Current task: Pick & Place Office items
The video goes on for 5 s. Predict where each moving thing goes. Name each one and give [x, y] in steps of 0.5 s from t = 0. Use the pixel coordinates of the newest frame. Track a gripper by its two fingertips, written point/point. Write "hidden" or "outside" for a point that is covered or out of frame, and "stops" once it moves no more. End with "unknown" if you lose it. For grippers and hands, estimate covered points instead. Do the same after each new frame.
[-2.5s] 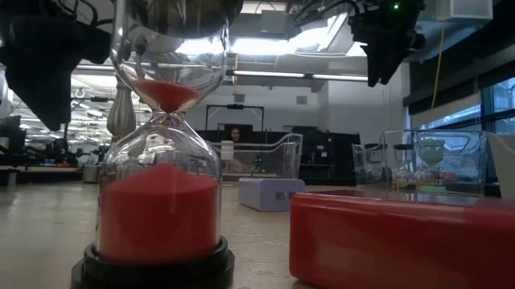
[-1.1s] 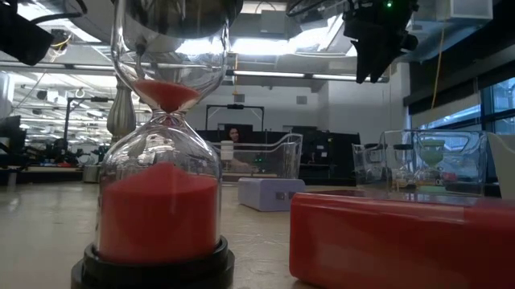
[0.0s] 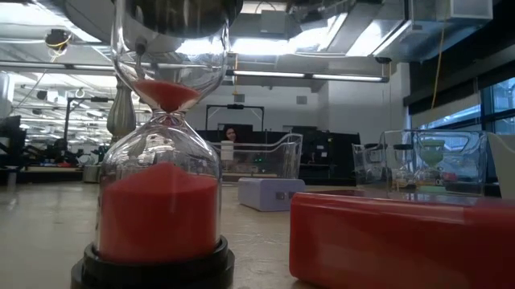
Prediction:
small hourglass with black sand: hidden hidden hidden hidden hidden hidden hidden hidden hidden [278, 8] [347, 59]
robot's right gripper: outside/[294, 6] outside outside outside outside outside outside outside outside outside [345, 45]/[352, 54]

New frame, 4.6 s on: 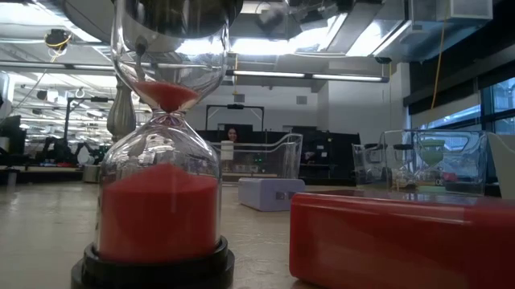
small hourglass with black sand: [278, 8] [365, 72] [392, 85] [399, 111] [403, 134] [399, 144] [395, 154] [392, 161] stops
robot's right gripper: outside/[293, 6] [361, 56]/[369, 62] [384, 73]/[394, 74] [390, 108]/[401, 106] [394, 131]/[404, 129] [387, 149]/[398, 148] [387, 154]/[398, 153] [379, 152]/[391, 152] [374, 150]/[387, 151] [366, 105]/[380, 103] [348, 66]/[362, 67]

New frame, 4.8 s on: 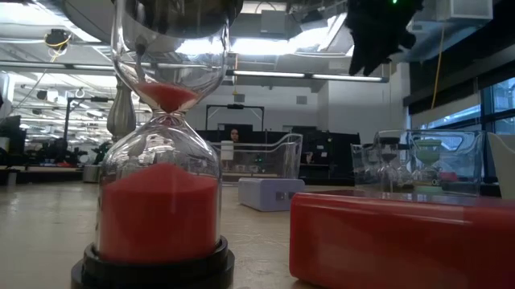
small red block: hidden hidden hidden hidden hidden hidden hidden hidden [233, 98] [232, 119] [231, 146]
robot's left gripper: outside outside outside [159, 49]/outside [51, 102]/outside outside outside [156, 76]/[130, 84] [228, 75]/[239, 73] [217, 146]/[230, 146] [217, 150]/[230, 152]
robot's right gripper: [350, 76]/[365, 76] [357, 61]/[371, 65] [362, 62]/[377, 67] [364, 73]/[379, 77] [360, 68]/[376, 72] [358, 66]/[377, 74] [357, 65]/[376, 73] [357, 65]/[375, 72] [356, 62]/[374, 67] [356, 64]/[373, 67] [352, 72]/[371, 72]

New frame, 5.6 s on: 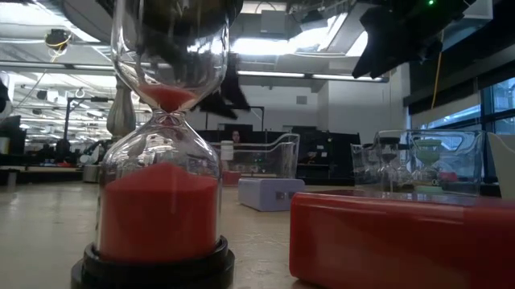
red box: hidden hidden hidden hidden hidden hidden hidden [226, 111] [220, 159] [220, 162] hidden
robot's left gripper: [235, 114]/[247, 106] [76, 30]/outside outside outside outside outside [118, 98]/[125, 90] [219, 104]/[227, 103] [214, 150]/[221, 150] [210, 153]/[221, 153] [223, 117]/[234, 111]
robot's right gripper: [353, 77]/[371, 77] [353, 77]/[371, 78] [353, 76]/[370, 76] [353, 76]/[370, 76] [352, 76]/[370, 77] [352, 76]/[369, 77] [352, 76]/[369, 77] [351, 76]/[369, 78] [351, 76]/[369, 78] [349, 87]/[366, 85] [338, 86]/[355, 89]

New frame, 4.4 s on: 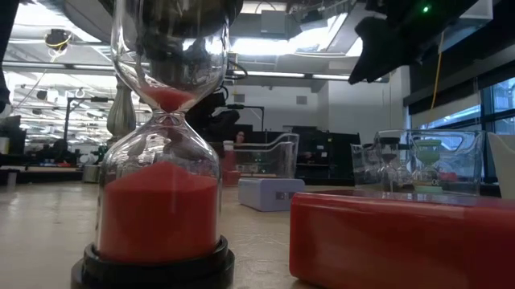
lavender box: [271, 194] [271, 194] [271, 194] [271, 194] [271, 194] [271, 193] [271, 190] [270, 160] [267, 90] [278, 120] [259, 124]
robot's left gripper: [210, 153]/[220, 153] [217, 130]/[229, 127] [232, 71]/[238, 58] [216, 52]/[217, 37] [204, 59]/[206, 46] [204, 61]/[206, 50] [203, 62]/[206, 51] [204, 61]/[207, 52] stops
robot's right gripper: [349, 83]/[367, 81] [346, 91]/[362, 90] [289, 76]/[309, 92] [278, 143]/[278, 137] [273, 152]/[267, 156] [272, 178]/[255, 172] [268, 200]/[252, 189] [264, 193]/[255, 192] [248, 68]/[252, 91] [258, 115]/[273, 126] [242, 121]/[256, 129]

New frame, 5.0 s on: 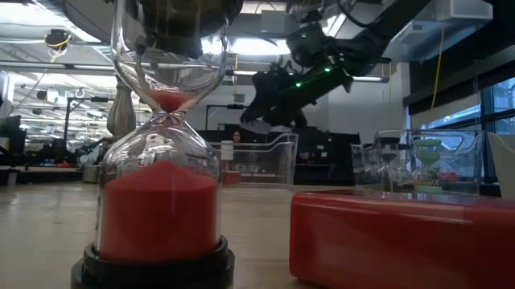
lavender box: [259, 124] [254, 143] [250, 154] [248, 155] [245, 168] [244, 176] stops
robot's left gripper: [202, 58]/[209, 54] [202, 60]/[208, 56] [199, 63]/[205, 60] [199, 63]/[205, 60] [199, 63]/[205, 60] [198, 64]/[204, 61] [197, 67]/[202, 64] [200, 66]/[201, 59] [199, 66]/[201, 59] [192, 64]/[193, 53] [183, 59]/[182, 43]
robot's right gripper: [242, 121]/[256, 129] [237, 152]/[253, 155] [238, 158]/[252, 159] [238, 158]/[244, 153] [237, 158]/[245, 153] [243, 148]/[252, 144] [278, 96]/[286, 104] [307, 58]/[317, 77] outside/[342, 68] [310, 43]/[340, 139] [325, 143]/[334, 169]

